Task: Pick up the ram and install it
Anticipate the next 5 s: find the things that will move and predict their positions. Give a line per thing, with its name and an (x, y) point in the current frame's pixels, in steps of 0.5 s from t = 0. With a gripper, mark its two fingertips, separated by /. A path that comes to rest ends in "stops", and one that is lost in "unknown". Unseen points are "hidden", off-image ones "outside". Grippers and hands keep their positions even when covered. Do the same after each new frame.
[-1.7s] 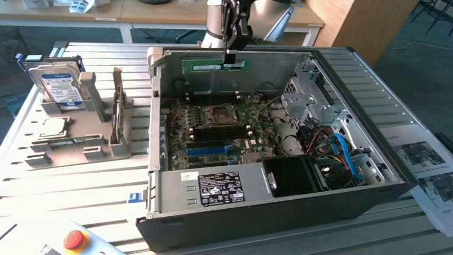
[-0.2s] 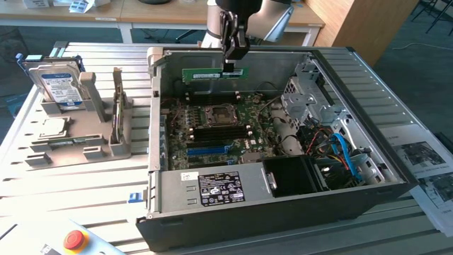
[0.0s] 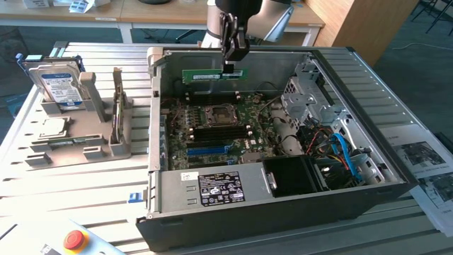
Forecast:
green RAM stick: (214, 75) (214, 77) (214, 79) (214, 80) (214, 80) (214, 81) (214, 81) (215, 81) (216, 82) stops

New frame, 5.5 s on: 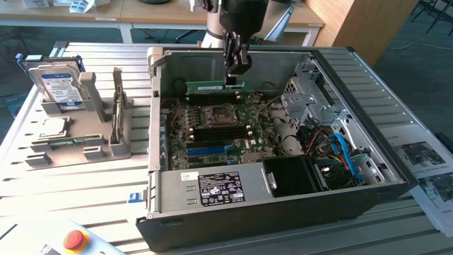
green RAM stick: (217, 87) (217, 91) (217, 94) (217, 97) (219, 97) (220, 96) (222, 97) (223, 98) (224, 101) (224, 105) (223, 108)
gripper: (230, 83)/(230, 83) (229, 86)/(230, 87) (229, 90)/(229, 90) (228, 93)/(228, 93) (228, 93)/(229, 94) (232, 93)/(232, 93) (235, 93)/(235, 93) (235, 94)/(235, 94) (234, 97)/(235, 97) (234, 101)/(234, 101) (234, 104)/(234, 105)

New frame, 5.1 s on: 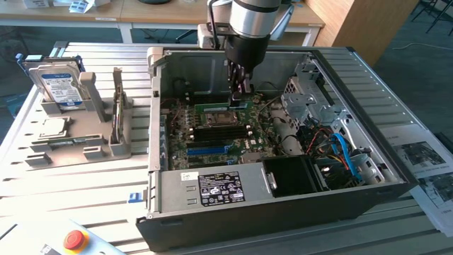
gripper: (234, 105)/(234, 105) (234, 105)/(234, 106) (234, 107)/(234, 107) (234, 107)/(234, 108) (234, 107)/(234, 108) (234, 108)/(234, 109) (233, 110)/(234, 111) (233, 113)/(233, 114) stops

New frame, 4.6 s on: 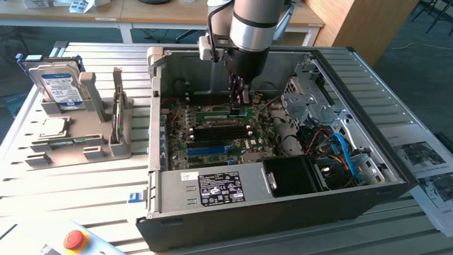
green RAM stick: (224, 116) (224, 117) (224, 118) (224, 119) (224, 119) (224, 121) (224, 123) stops
gripper: (234, 113)/(234, 114) (234, 115)/(234, 116) (234, 116)/(234, 117) (234, 116)/(234, 117) (234, 116)/(234, 117) (234, 118)/(234, 119) (233, 120)/(234, 121) stops

